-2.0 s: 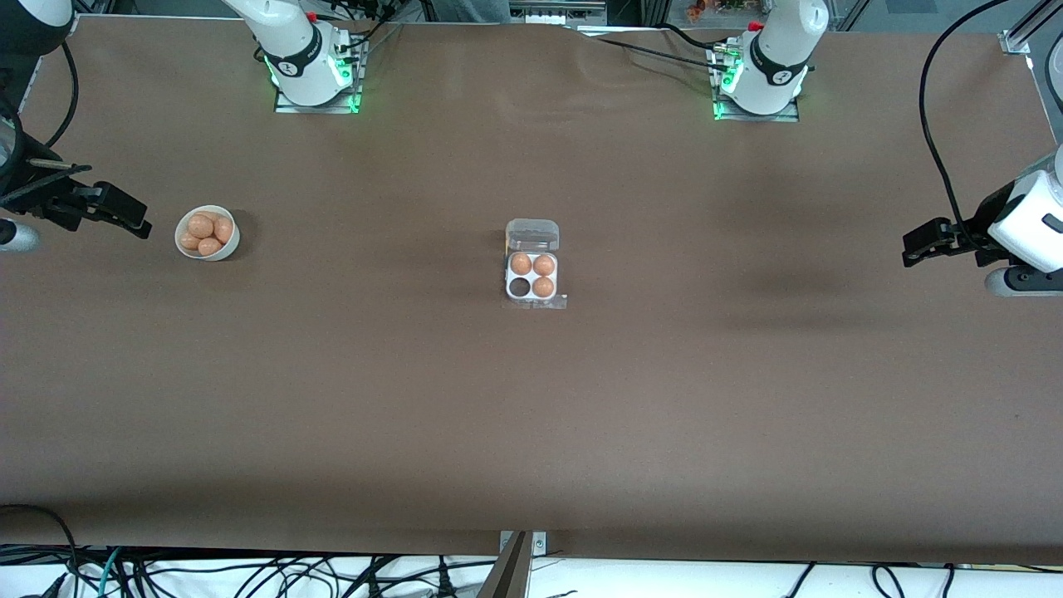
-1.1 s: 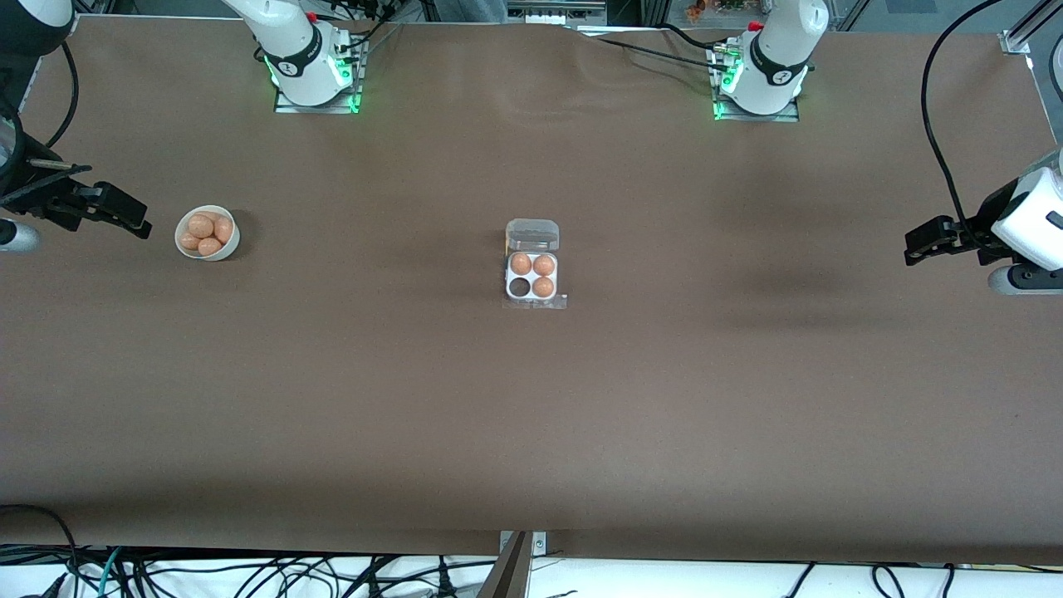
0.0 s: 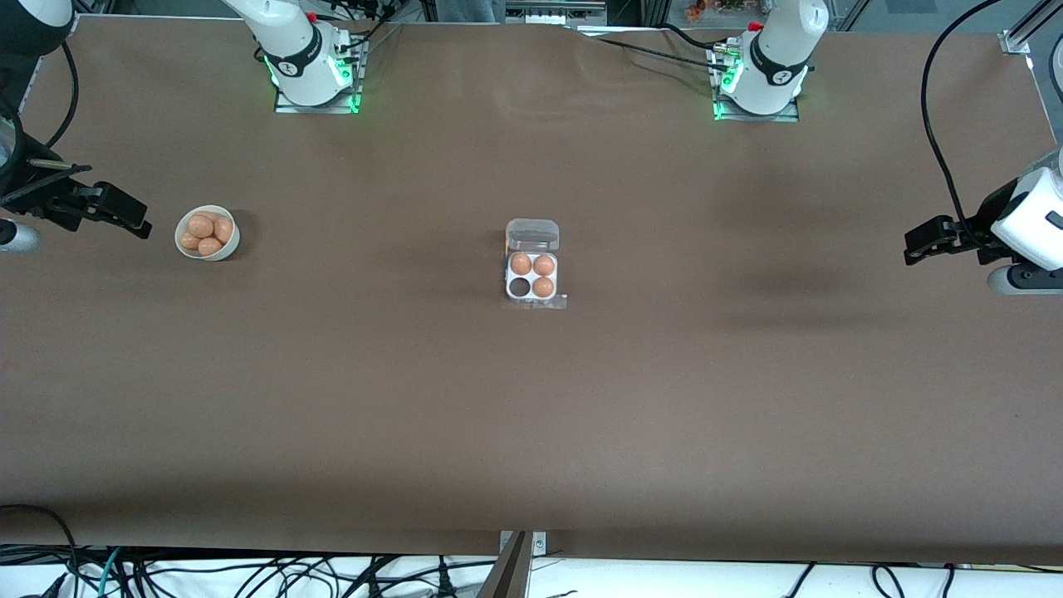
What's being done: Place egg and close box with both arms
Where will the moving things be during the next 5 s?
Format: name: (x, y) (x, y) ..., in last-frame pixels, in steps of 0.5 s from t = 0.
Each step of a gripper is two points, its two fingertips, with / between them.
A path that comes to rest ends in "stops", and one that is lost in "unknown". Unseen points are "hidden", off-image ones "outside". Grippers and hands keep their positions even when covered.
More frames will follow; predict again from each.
robot's right gripper: (81, 226)/(145, 233) (81, 226)/(145, 233) (81, 226)/(145, 233) (83, 226)/(147, 233) (131, 243)/(192, 242) (169, 257)/(222, 257) (181, 242)/(229, 243) (172, 228)/(218, 228) (176, 226)/(221, 225) (183, 226)/(221, 224) (185, 225)/(216, 224)

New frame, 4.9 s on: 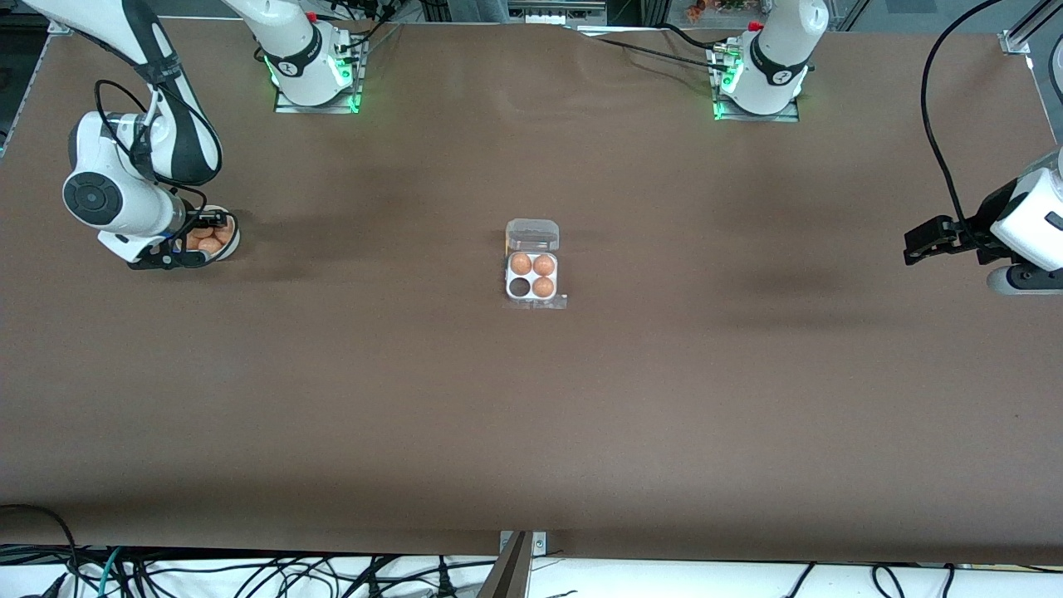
brown egg: (199, 226) (199, 226) (199, 226) (195, 226) (191, 226) (247, 244) (309, 261) (403, 262) (448, 269) (492, 277) (510, 282)
robot's right gripper: (186, 226)/(217, 224) (186, 225)/(213, 224) (188, 226)/(214, 224) (187, 227)/(211, 226) (166, 227)/(191, 227) (200, 245)/(226, 244) (289, 261)/(314, 263) (385, 259)/(410, 261) (449, 261)/(471, 268) (486, 272)/(506, 282) (504, 275)/(522, 287)

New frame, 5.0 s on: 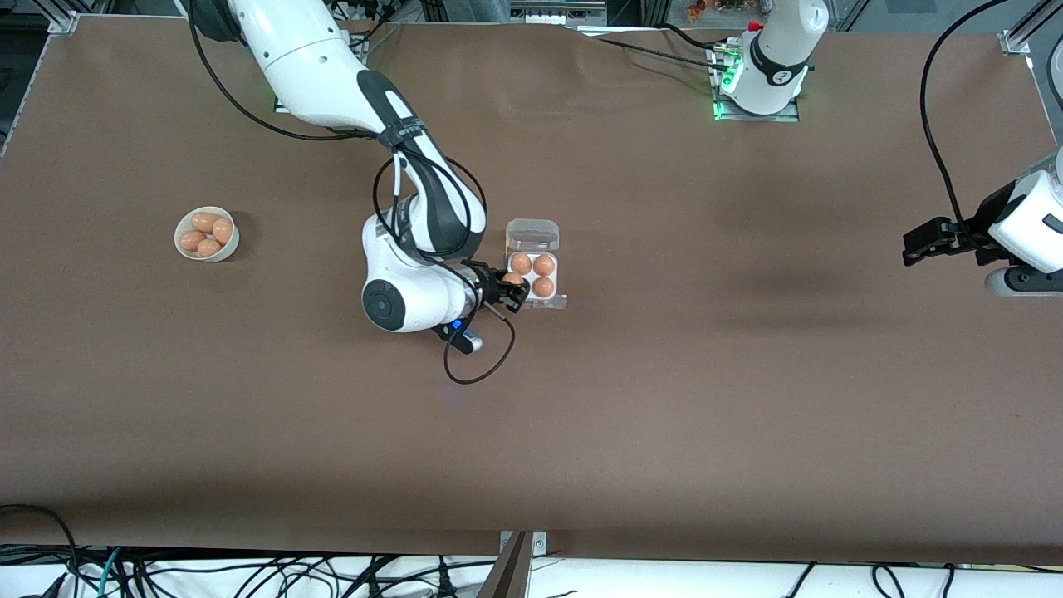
robot's left gripper: (909, 257)/(976, 255) (909, 257)/(976, 255) (909, 257)/(976, 255) (909, 257)/(976, 255) (909, 257)/(976, 255) (908, 257)/(975, 256) (908, 257)/(975, 256) (827, 230)/(874, 235) (687, 190)/(705, 192) (608, 168)/(611, 169) (557, 171)/(560, 172)
robot's right gripper: (506, 275)/(524, 287) (515, 273)/(532, 286) (515, 273)/(532, 286) (510, 271)/(534, 289) (493, 288)/(526, 315) (451, 319)/(484, 345) (353, 331)/(393, 351) (232, 307)/(285, 317) (119, 236)/(181, 247) (78, 212)/(143, 224) (68, 213)/(133, 225)

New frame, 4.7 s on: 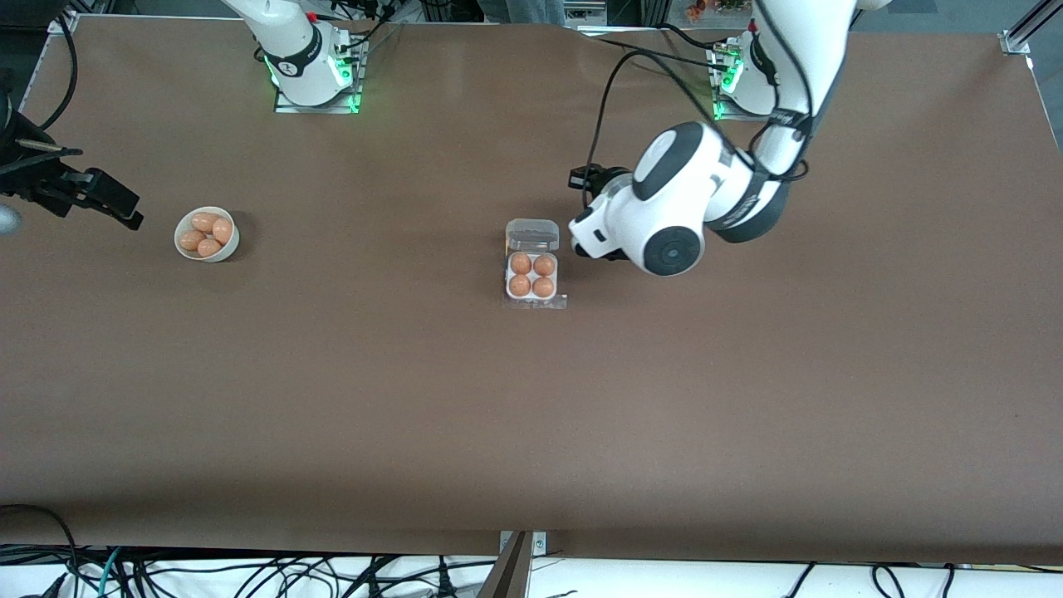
robot's left gripper: (592, 166)/(595, 167) (546, 175)/(549, 175) (534, 183)/(536, 184) (534, 206)/(536, 206) (545, 243)/(548, 242) (594, 289)/(620, 287) (711, 327)/(767, 316) (788, 331)/(850, 320) (882, 319)/(949, 311) (894, 266)/(959, 262) (890, 232)/(955, 230)

